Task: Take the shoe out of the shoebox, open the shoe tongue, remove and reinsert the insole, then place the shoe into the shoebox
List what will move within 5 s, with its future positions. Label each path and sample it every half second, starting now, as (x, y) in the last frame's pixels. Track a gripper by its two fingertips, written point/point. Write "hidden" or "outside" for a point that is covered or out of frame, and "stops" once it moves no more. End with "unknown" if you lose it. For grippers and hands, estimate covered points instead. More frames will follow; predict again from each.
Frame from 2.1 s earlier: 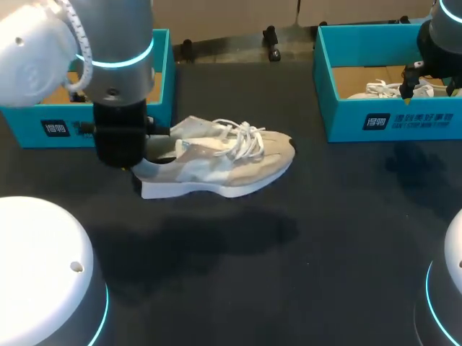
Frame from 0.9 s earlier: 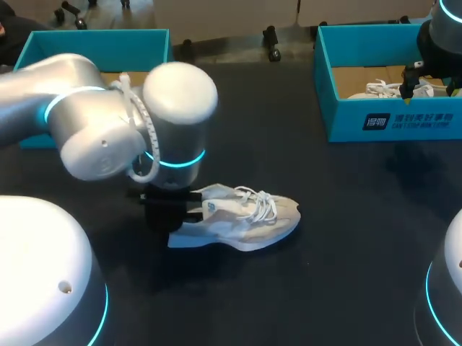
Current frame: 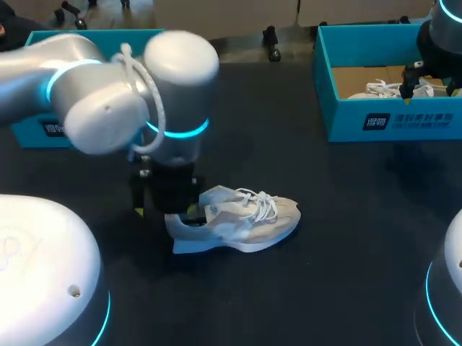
robot's left gripper: (184, 209)/(145, 212) (167, 185)/(126, 196) (147, 180)/(105, 195) (139, 184)/(98, 201) (131, 182)/(97, 207) (126, 185)/(101, 214) (122, 190)/(103, 220) (120, 195)/(105, 227) (129, 191)/(123, 222) (144, 204)/(143, 235) (159, 214)/(162, 245)

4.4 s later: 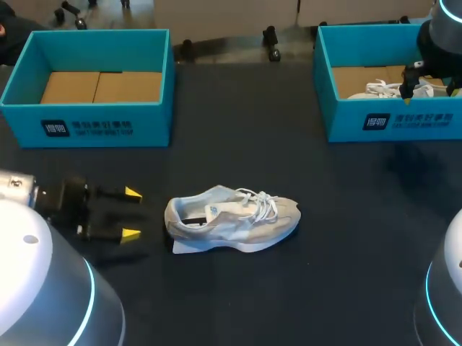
robot's left gripper: (140, 201)/(139, 232) (156, 212)/(158, 244) (170, 215)/(172, 246) (178, 211)/(181, 242) (182, 209)/(183, 240) (187, 213)/(188, 243) (188, 209)/(189, 236) (188, 206)/(187, 233) stops
robot's right gripper: (408, 102)/(446, 94) (408, 102)/(446, 94) (408, 102)/(446, 94) (408, 102)/(446, 94) (408, 102)/(446, 94) (408, 102)/(446, 94) (408, 102)/(446, 94) (408, 102)/(446, 94) (408, 102)/(446, 94) (407, 101)/(446, 94) (384, 94)/(423, 89)

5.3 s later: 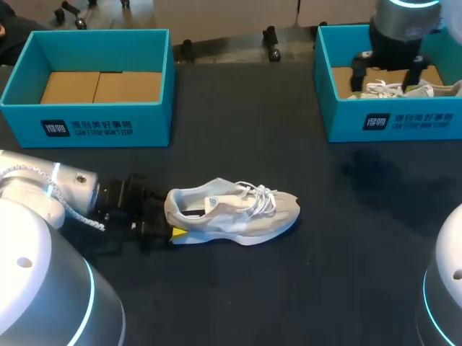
robot's right gripper: (359, 97)/(399, 92) (325, 113)/(366, 110) (292, 135)/(333, 136) (266, 155)/(309, 161) (245, 179)/(288, 186) (239, 179)/(282, 186) (238, 178)/(279, 182) (225, 187)/(266, 188) (213, 196)/(252, 195) (204, 199)/(243, 196) (200, 207)/(238, 201)

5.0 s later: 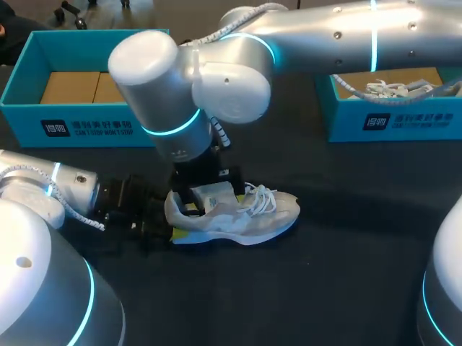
robot's right gripper: (200, 207)/(238, 201) (202, 213)/(238, 203) (208, 216)/(242, 204) (215, 217)/(248, 204) (223, 211)/(254, 198) (236, 203)/(253, 197) (256, 200)/(259, 199) (270, 200)/(279, 198) (277, 205)/(298, 202) (274, 195)/(309, 191) (260, 179)/(298, 172)

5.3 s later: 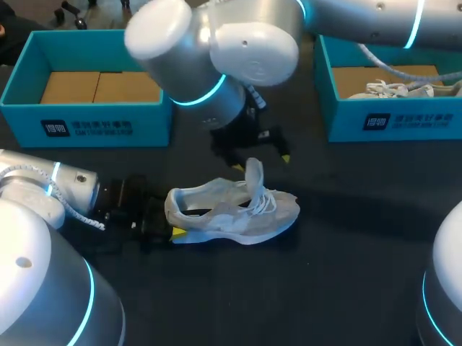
robot's right gripper: (248, 168)/(285, 160) (221, 161)/(238, 154) (214, 163)/(214, 163) (199, 178)/(199, 178) (201, 179)/(201, 179) (212, 190)/(212, 190) (211, 195)/(211, 195) (218, 207)/(218, 207) (222, 204)/(222, 204) (221, 216)/(222, 211) (215, 218)/(218, 204)

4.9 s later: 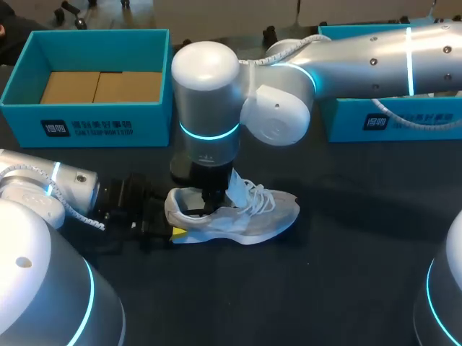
black insole with white logo: (231, 216) (231, 216) (231, 215) (232, 213) (235, 208) (232, 205) (226, 200) (217, 197) (207, 193) (201, 193) (202, 192)
robot's right gripper: (216, 217)/(219, 203) (213, 223)/(216, 213) (216, 223)/(216, 222) (224, 212)/(224, 212) (231, 205)/(231, 205) (228, 196)/(228, 195) (221, 185)/(221, 185) (211, 182)/(211, 182) (198, 180)/(198, 180) (194, 183)/(193, 175) (199, 175)/(199, 167)

